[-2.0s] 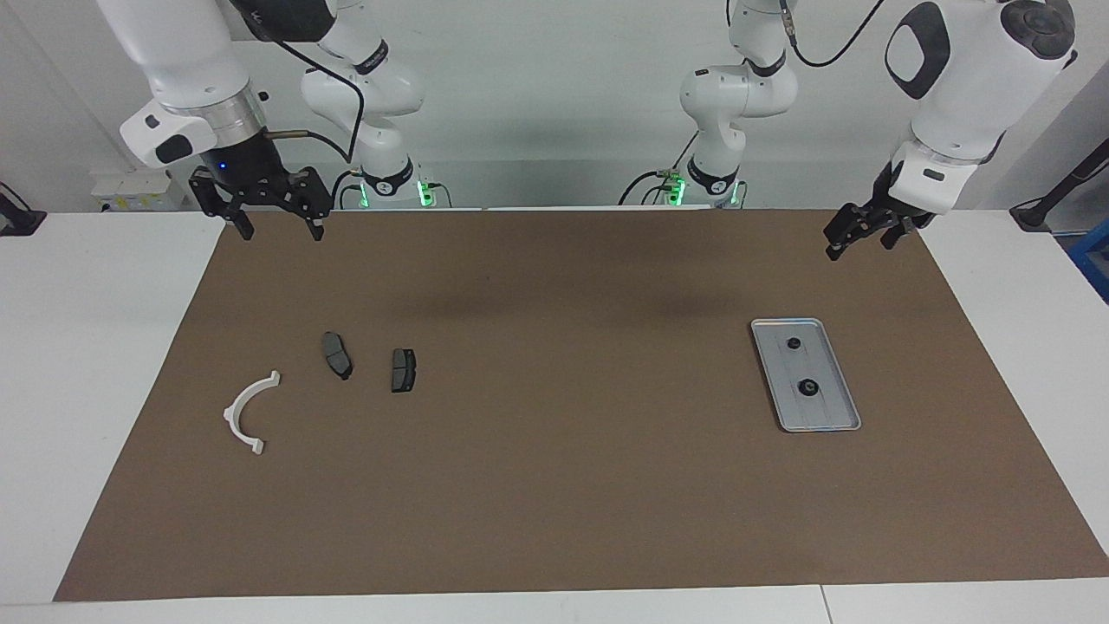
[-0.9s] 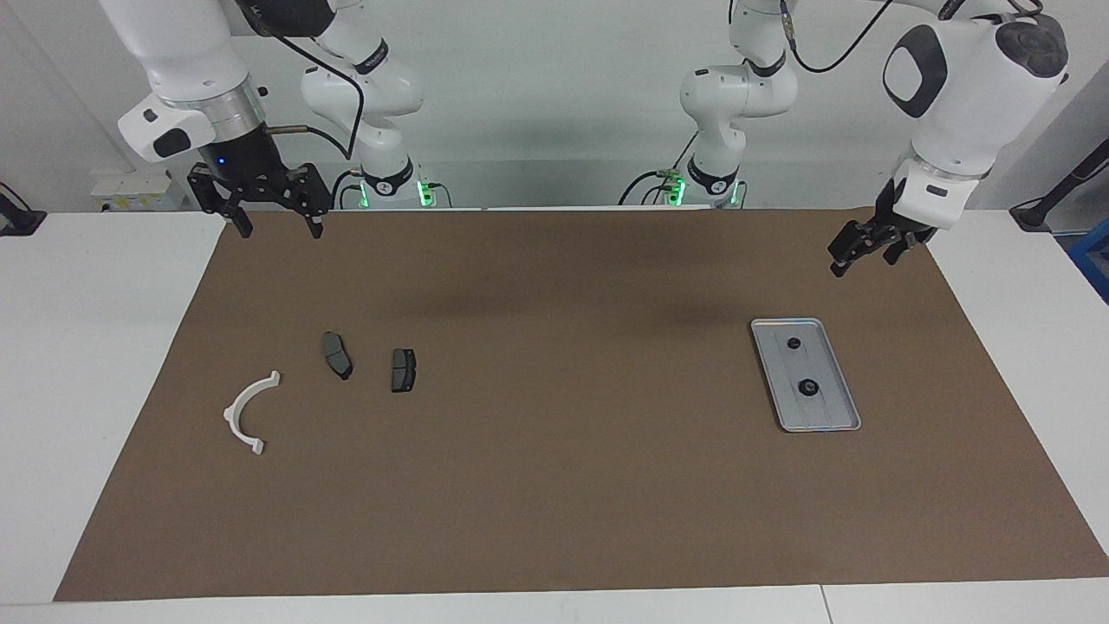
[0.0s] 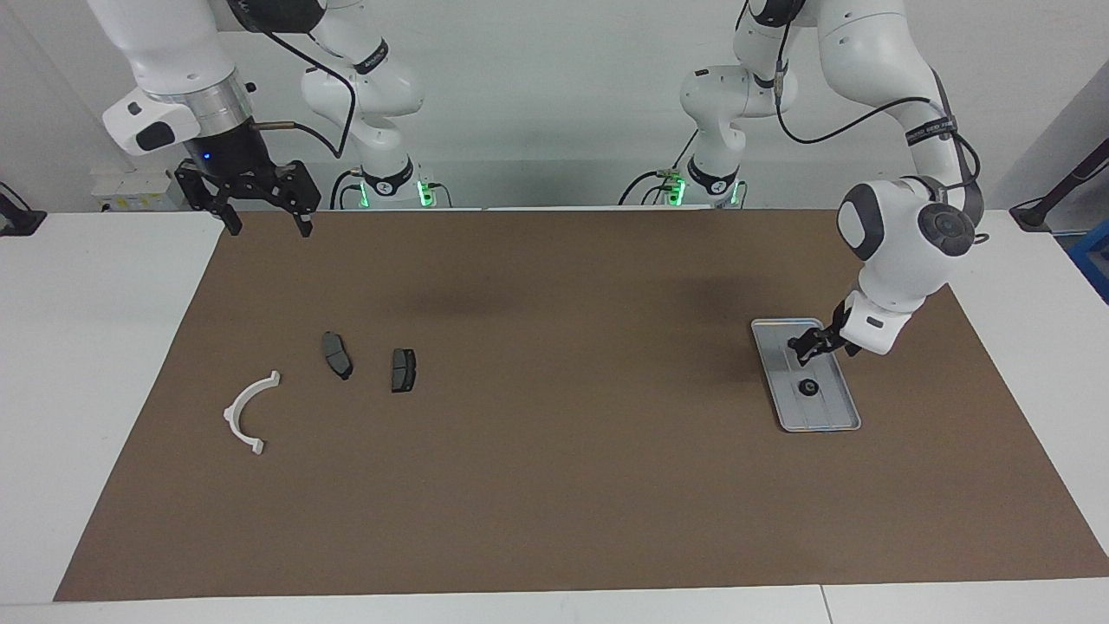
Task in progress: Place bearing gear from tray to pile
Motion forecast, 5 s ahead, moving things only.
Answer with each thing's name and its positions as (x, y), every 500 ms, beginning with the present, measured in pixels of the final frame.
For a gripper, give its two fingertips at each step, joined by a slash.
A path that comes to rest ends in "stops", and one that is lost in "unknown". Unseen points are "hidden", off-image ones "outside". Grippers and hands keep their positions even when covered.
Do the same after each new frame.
larger black bearing gear: (807, 387) (807, 387) (807, 387) (804, 386) (773, 381) (632, 378) (615, 376) stops
robot's left gripper: (801, 372)/(845, 364) (801, 383)/(841, 375) (797, 389)/(836, 381) (800, 390)/(827, 385) (774, 387)/(789, 381) (624, 384)/(638, 375) (613, 383)/(628, 373) (635, 368)/(672, 347) (766, 335)/(808, 328) (774, 342)/(815, 337) (776, 344)/(809, 340)
robot's right gripper: (239, 229)/(304, 231) (240, 229)/(305, 231) (241, 229)/(307, 231) (244, 228)/(310, 229) (257, 238)/(322, 238) (280, 264)/(341, 263) (278, 264)/(339, 263) (293, 274)/(353, 273) (410, 303)/(464, 309) (510, 316)/(560, 326) (575, 340)/(621, 353)

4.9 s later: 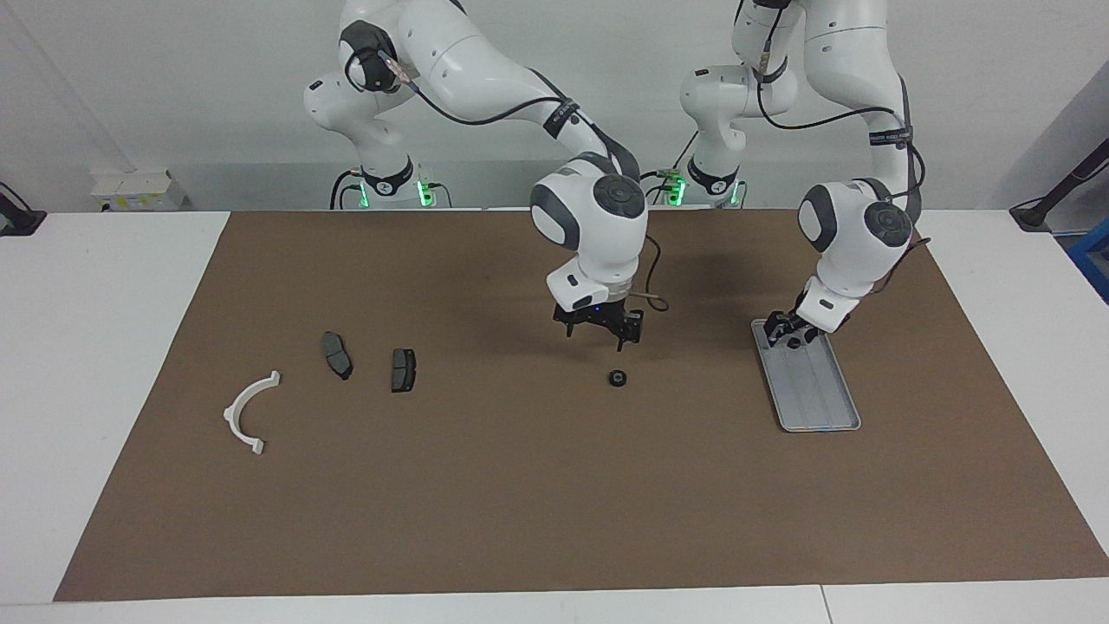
larger black bearing gear: (617, 378) (617, 378) (617, 378) (616, 378) (613, 377) (574, 378) (383, 384) (341, 426) (340, 450) stops
smaller black bearing gear: (794, 343) (792, 342) (796, 336) (802, 329) (797, 327) (790, 328) (671, 340) (608, 373) (607, 382) stops
robot's left gripper: (775, 344)/(809, 339) (782, 344)/(807, 341) (790, 341)/(800, 340) (805, 331)/(816, 328) (799, 330)/(810, 328) (791, 332)/(801, 329) (677, 343)/(688, 338) (607, 387)/(616, 382) (607, 391)/(616, 386) (620, 387)/(650, 366) (787, 318)/(828, 298)
robot's right gripper: (571, 335)/(617, 348) (595, 362)/(640, 374) (598, 368)/(640, 379) (602, 373)/(639, 382) (613, 378)/(630, 383) (564, 377)/(582, 382) (368, 375)/(391, 373) (334, 435)/(354, 433) (330, 456)/(350, 454) (324, 453)/(363, 448) (423, 379)/(477, 382)

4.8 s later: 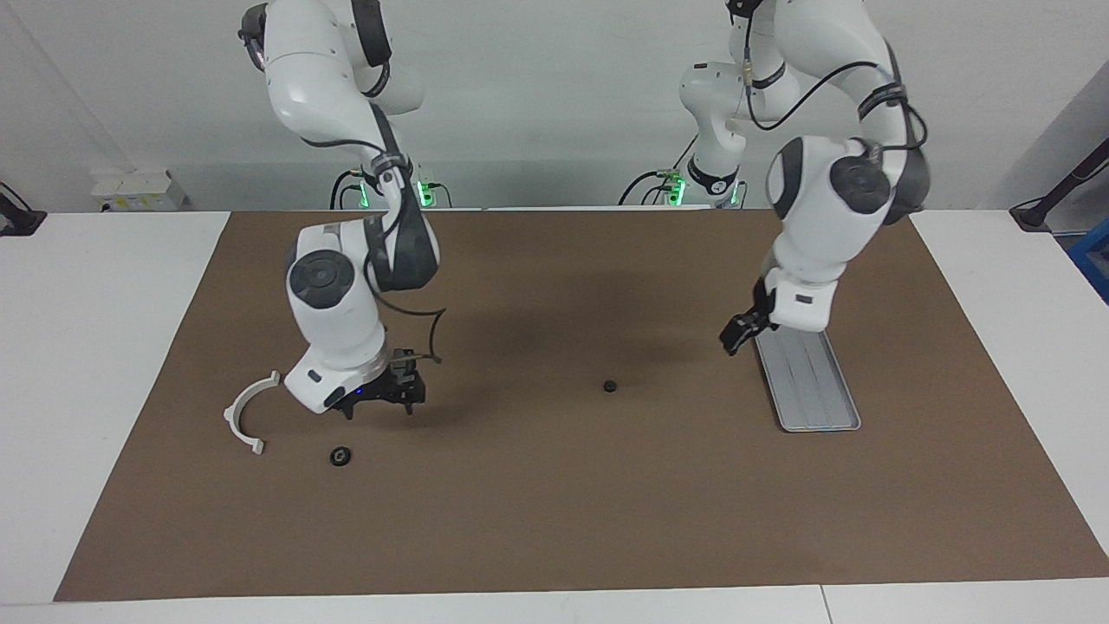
smaller black bearing gear: (608, 385) (608, 385) (608, 385) (608, 385) (608, 385) (607, 385) (594, 388) (508, 406) (398, 432) (392, 448) (388, 452)
robot's left gripper: (735, 350)/(774, 327) (808, 293)/(853, 279) (816, 275)/(863, 264) (813, 265)/(861, 257) (813, 265)/(861, 257) (823, 262)/(871, 253) (825, 263)/(873, 255) (826, 258)/(876, 250) (831, 239)/(885, 231) stops
robot's right gripper: (355, 413)/(410, 409) (533, 335)/(583, 345) (590, 359)/(636, 372) (588, 371)/(632, 384) (592, 376)/(624, 386) (600, 382)/(614, 387) (600, 384)/(612, 387) (511, 387)/(524, 390) (387, 436)/(401, 436) (381, 450)/(394, 450) (375, 448)/(403, 447)

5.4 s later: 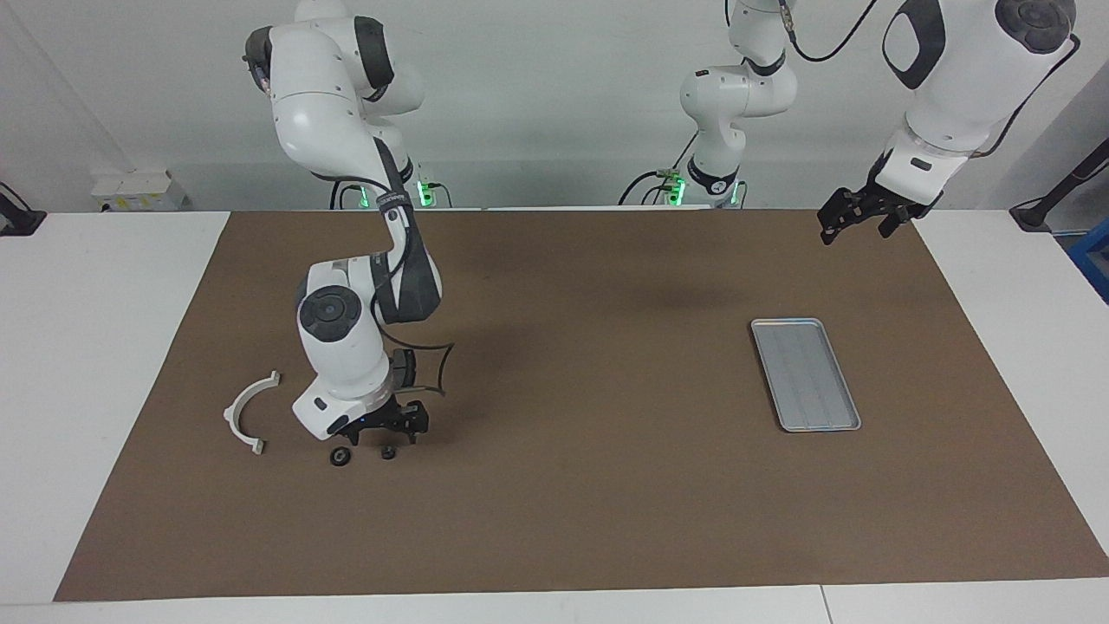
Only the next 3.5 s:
robot's right gripper: (358, 441)/(411, 439) (348, 438)/(402, 437) (334, 430)/(389, 431) (324, 408)/(379, 410) (293, 335)/(352, 338) (264, 198)/(327, 201) (265, 194)/(328, 197) (255, 194)/(320, 198)

